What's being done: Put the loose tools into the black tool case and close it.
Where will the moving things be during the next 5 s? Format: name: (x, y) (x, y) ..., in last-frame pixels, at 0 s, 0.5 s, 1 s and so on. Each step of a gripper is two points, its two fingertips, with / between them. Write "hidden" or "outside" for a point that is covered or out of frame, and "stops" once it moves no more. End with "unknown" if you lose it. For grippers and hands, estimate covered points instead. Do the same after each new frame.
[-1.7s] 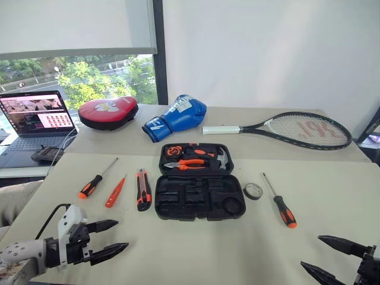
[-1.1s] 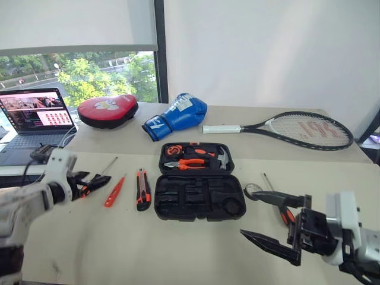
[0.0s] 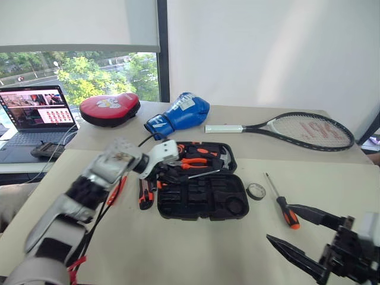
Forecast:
black tool case: (202, 182) (201, 179) (201, 178) (200, 178) (199, 181) (197, 181) (195, 180) (193, 179) (188, 178) stops
black and orange screwdriver: (184, 179) (186, 176) (187, 175) (187, 176) (186, 178) (184, 179) (183, 178) (181, 177) (176, 176) stops
black and orange screwdriver: (284, 205) (287, 206) (288, 207) (288, 208) (287, 209) (284, 208) (282, 207) (267, 191) (235, 170) (215, 179) (202, 185)
orange voltage tester pen: (117, 191) hidden hidden hidden (122, 192) (119, 195) (115, 195) (117, 195) hidden hidden (108, 195)
orange and black utility knife: (146, 189) (148, 189) (149, 188) (150, 189) (150, 191) (146, 193) (143, 193) (141, 192) (135, 192) stops
roll of black tape: (256, 191) (258, 192) (260, 193) (260, 193) (258, 195) (256, 195) (254, 193) (252, 192) (247, 190) stops
left gripper: (180, 177)/(183, 181) (180, 174)/(181, 179) (185, 169)/(183, 178) (191, 166)/(188, 179) (185, 175)/(187, 179) (186, 178)/(190, 185) (190, 180)/(195, 200) (179, 183)/(184, 213) (161, 184)/(166, 211) (149, 187)/(154, 214) (143, 190)/(148, 217)
right gripper: (286, 205)/(266, 235) (292, 211)/(270, 243) (294, 212)/(269, 245) (286, 205)/(263, 236) (284, 199)/(260, 225) (291, 194)/(265, 211) (294, 199)/(275, 207) (272, 190)/(263, 195) (241, 169)/(236, 175) (222, 177)/(218, 182) (209, 182)/(205, 187)

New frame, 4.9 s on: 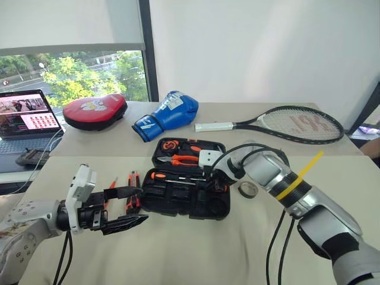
black tool case: (187, 179) (186, 180) (184, 180) (184, 183) (185, 185) (186, 184) (191, 183) (193, 183) stops
black and orange screwdriver: (175, 177) (174, 177) (173, 177) (172, 180) (173, 181) (175, 181) (180, 179) (182, 179) stops
orange voltage tester pen: (108, 195) (108, 195) (108, 195) (108, 197) (106, 199) (111, 192) (146, 178) (178, 185) (176, 186) stops
orange and black utility knife: (133, 193) (132, 193) (132, 193) (131, 195) (131, 197) (133, 196) (137, 194) (139, 194) stops
roll of black tape: (248, 189) (247, 189) (245, 189) hidden (247, 194) (248, 194) (253, 195) stops
left gripper: (143, 190)/(148, 217) (141, 190)/(146, 216) (138, 190)/(144, 215) (130, 187)/(140, 209) (101, 181)/(122, 188) (104, 194)/(117, 196) (139, 179)/(143, 182) (167, 184)/(168, 188) (168, 183)/(168, 189) (174, 178)/(171, 189) (176, 170)/(177, 173)
right gripper: (210, 182)/(206, 188) (206, 182)/(203, 187) (203, 182)/(200, 186) (201, 187)/(199, 192) (208, 171)/(204, 185) (230, 176)/(221, 207) (236, 186)/(225, 218) (244, 191)/(231, 223) (247, 195)/(233, 227) stops

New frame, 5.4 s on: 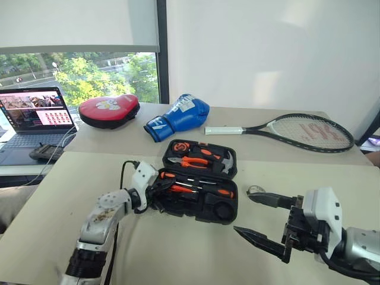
orange and black utility knife: (142, 192) (144, 193) (143, 193) (144, 193) (144, 193) (142, 194) (143, 192) (145, 191) (145, 186) (145, 181) (171, 185)
left gripper: (175, 179)/(176, 182) (179, 180)/(180, 183) (181, 181)/(182, 183) (175, 188)/(176, 191) (179, 183)/(181, 186) (141, 160)/(152, 164) (134, 191)/(150, 192) (140, 189)/(151, 189) (142, 183)/(150, 184) (145, 176)/(149, 179) (169, 179)/(172, 185)

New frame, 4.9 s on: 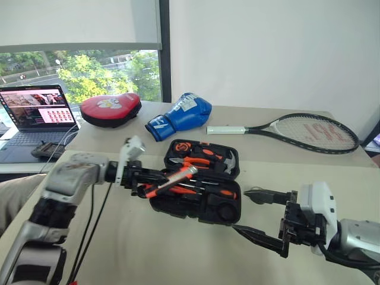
orange and black utility knife: (169, 182) (179, 198) (182, 201) (185, 202) (184, 204) stops
roll of black tape: (259, 195) (259, 195) (259, 195) (259, 195) (257, 195) (256, 195) (255, 195) (256, 194) (237, 196) (226, 206) (224, 208)
left gripper: (167, 176)/(170, 182) (176, 191)/(179, 197) (181, 177)/(182, 183) (185, 175)/(187, 179) (180, 190)/(182, 193) (181, 188)/(184, 201) (181, 185)/(187, 208) (179, 186)/(187, 214) (171, 193)/(179, 220) (166, 195)/(173, 223) (150, 161)/(166, 171)
right gripper: (243, 193)/(232, 226) (251, 199)/(237, 231) (259, 201)/(244, 234) (263, 203)/(249, 236) (262, 201)/(248, 234) (261, 196)/(247, 220) (259, 192)/(246, 206) (254, 189)/(247, 200) (234, 197)/(230, 204) (223, 204)/(220, 212) (218, 175)/(216, 180)

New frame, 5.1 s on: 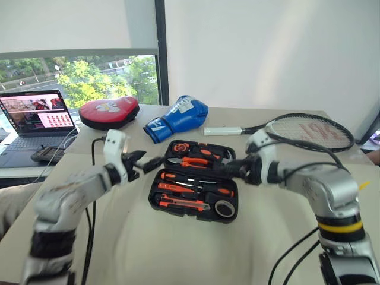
black tool case: (195, 182) (189, 182) (188, 182) (189, 182) (190, 183) (193, 185) (201, 198) (214, 216) (209, 231) (206, 222) (198, 187)
black and orange screwdriver: (185, 179) (179, 179) (178, 179) (178, 180) (179, 182) (181, 186) (186, 193) (198, 204) hidden hidden hidden
black and orange screwdriver: (209, 189) (204, 189) (202, 189) (203, 190) (205, 191) (207, 195) (214, 203) (227, 217) hidden hidden hidden
orange voltage tester pen: (176, 188) (170, 190) (169, 190) (169, 190) (171, 193) (173, 198) (178, 206) (189, 216) hidden hidden hidden
orange and black utility knife: (182, 202) (176, 204) (175, 205) (175, 205) (178, 208) (181, 214) (186, 223) (195, 235) hidden hidden hidden
roll of black tape: (224, 208) (219, 209) (218, 209) (219, 209) (222, 211) (227, 215) (234, 225) (246, 245) hidden hidden hidden
left gripper: (146, 152)/(165, 159) (161, 151)/(166, 156) (164, 152)/(166, 156) (165, 152)/(166, 156) (164, 153)/(165, 157) (156, 156)/(157, 160) (143, 173)/(147, 180) (119, 177)/(133, 197) (128, 165)/(141, 180) (150, 164)/(153, 167) (160, 169)/(161, 174)
right gripper: (218, 167)/(215, 172) (228, 164)/(226, 167) (228, 164)/(226, 166) (224, 163)/(223, 166) (229, 160)/(227, 163) (234, 163)/(232, 166) (250, 180)/(247, 183) (271, 209)/(267, 216) (273, 255)/(266, 271) (239, 253)/(236, 257) (230, 187)/(227, 192)

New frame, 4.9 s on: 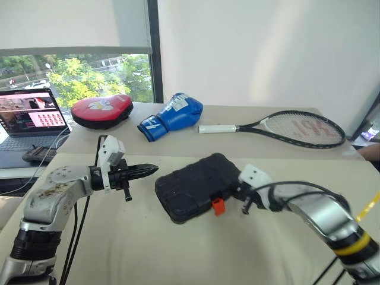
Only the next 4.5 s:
black tool case: (199, 188) (197, 184) (196, 183) (196, 183) (196, 183) (195, 183) stops
left gripper: (157, 167)/(159, 169) (171, 177)/(171, 193) (183, 187)/(185, 213) (181, 191)/(185, 215) (179, 191)/(183, 214) (178, 191)/(182, 214) (179, 191)/(183, 214) (180, 191)/(183, 216) (183, 191)/(187, 215) (185, 191)/(189, 214)
right gripper: (230, 186)/(227, 189) (233, 192)/(224, 204) (228, 195)/(215, 208) (225, 194)/(213, 203) (224, 196)/(215, 204) (223, 196)/(214, 202) (221, 190)/(211, 198) (226, 200)/(222, 204) (218, 194)/(216, 197) (217, 189)/(215, 192)

